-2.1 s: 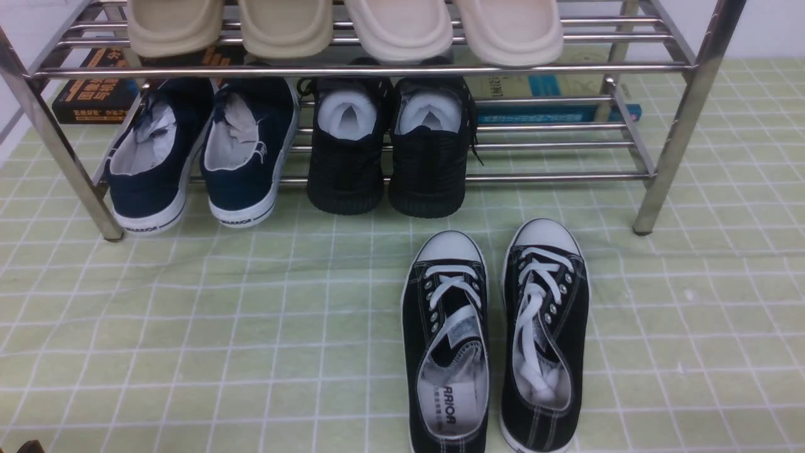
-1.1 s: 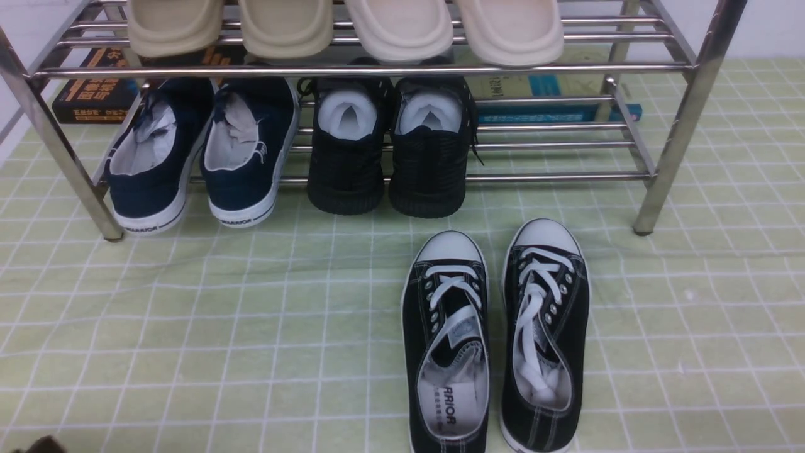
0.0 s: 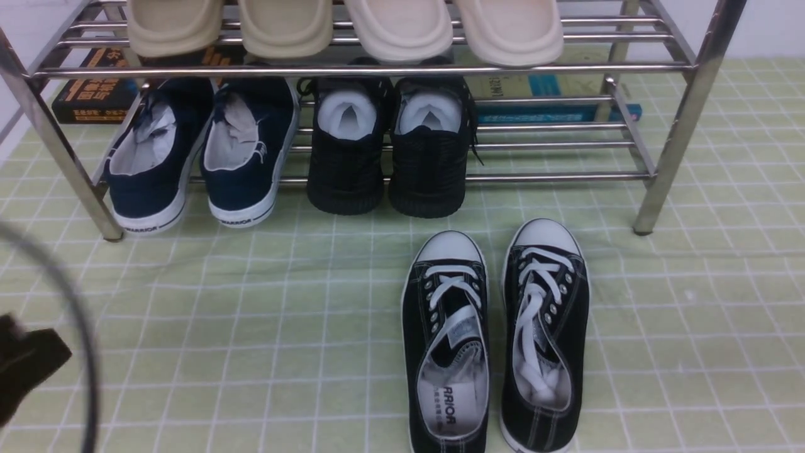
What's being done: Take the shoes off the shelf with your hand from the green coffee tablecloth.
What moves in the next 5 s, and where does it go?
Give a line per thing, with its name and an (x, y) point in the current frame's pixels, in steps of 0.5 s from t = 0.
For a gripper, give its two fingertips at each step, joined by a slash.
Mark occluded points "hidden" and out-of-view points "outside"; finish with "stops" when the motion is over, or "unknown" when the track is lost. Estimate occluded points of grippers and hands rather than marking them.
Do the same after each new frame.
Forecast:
black knit sneaker: (347, 140) (347, 140) (347, 140) (348, 141) (351, 144) (354, 147) (332, 157) (285, 285) (265, 321) (253, 328) (249, 334)
robot's left gripper: (48, 351)/(53, 346) (144, 200)/(175, 184) (277, 128)/(317, 115) (313, 137)/(349, 128) (323, 142)/(357, 133) (342, 146)/(344, 145) (317, 124)/(319, 124) (242, 200)/(244, 199) (215, 318)/(217, 317) (191, 350)/(193, 349) (207, 333)/(208, 332)

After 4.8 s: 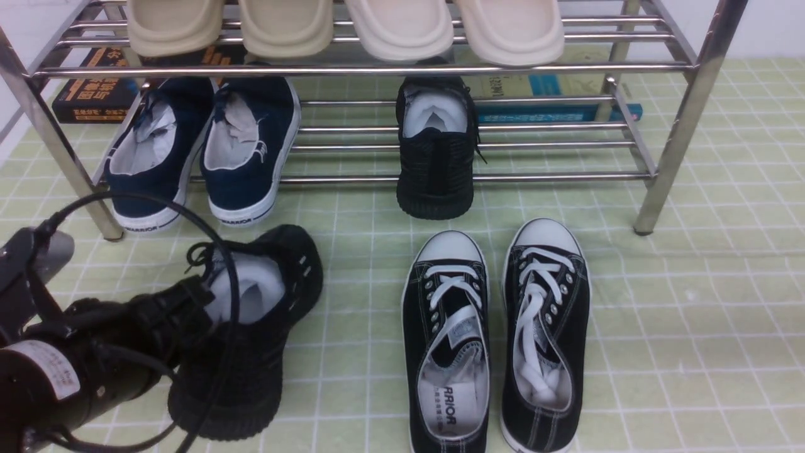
black knit sneaker: (245, 332) (253, 336) (262, 340) (266, 343) (265, 344) (265, 344) (236, 347) (213, 350) stops
robot's left gripper: (198, 320)/(199, 319) (225, 324)/(227, 323) (221, 342)/(223, 341) (190, 388)/(227, 363) (162, 328)/(225, 315) (200, 360)/(252, 355) (182, 334)/(184, 334) (174, 361)/(177, 361) (126, 320)/(181, 312) (17, 283)/(19, 282) outside
robot's right gripper: outside outside outside (750, 349)/(761, 347) (712, 354)/(720, 350) (714, 350)/(723, 346) (713, 352)/(723, 347) (713, 353)/(723, 347) (709, 319)/(719, 316) (506, 251)/(509, 249) (383, 168)/(419, 146)

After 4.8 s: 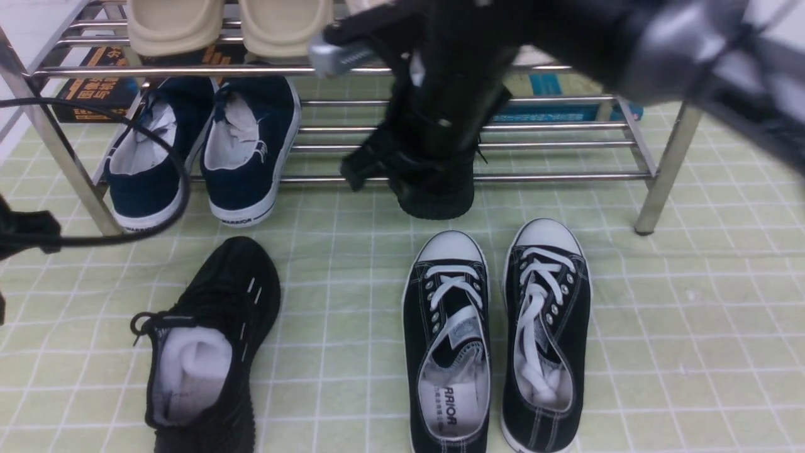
black knit sneaker: (436, 142) (440, 143) (444, 144) (422, 157) (362, 186) (393, 301) (355, 317) (346, 331) (345, 344) stops
robot's right gripper: (398, 190)/(420, 179) (377, 152)/(416, 125) (405, 165)/(414, 159) (387, 160)/(390, 158) (314, 192)/(318, 190) (350, 322)/(353, 320) (317, 321)/(322, 320) (297, 356)/(309, 353) (256, 297)/(319, 267) outside outside

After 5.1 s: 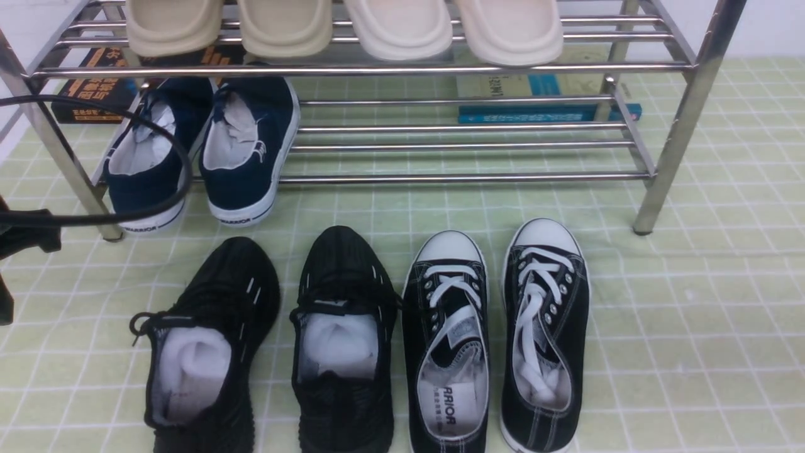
robot's left gripper: outside/(2, 311) outside outside outside outside outside outside outside outside outside outside
robot's right gripper: outside (704, 429)/(705, 427) (707, 428)/(708, 424) (703, 441)/(703, 436) (769, 358)/(773, 354) outside outside outside stops

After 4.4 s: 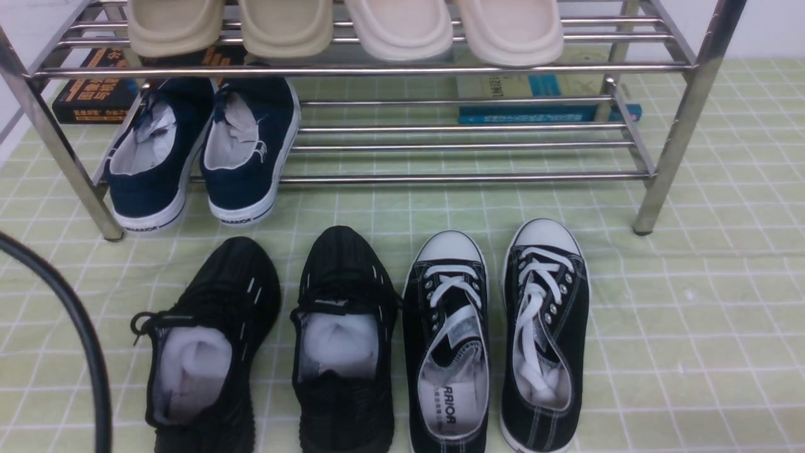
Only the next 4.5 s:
robot's left gripper: outside outside (29, 327)/(29, 327) (17, 317)/(20, 316) (2, 341)/(7, 341) (42, 452)/(48, 451) outside stops

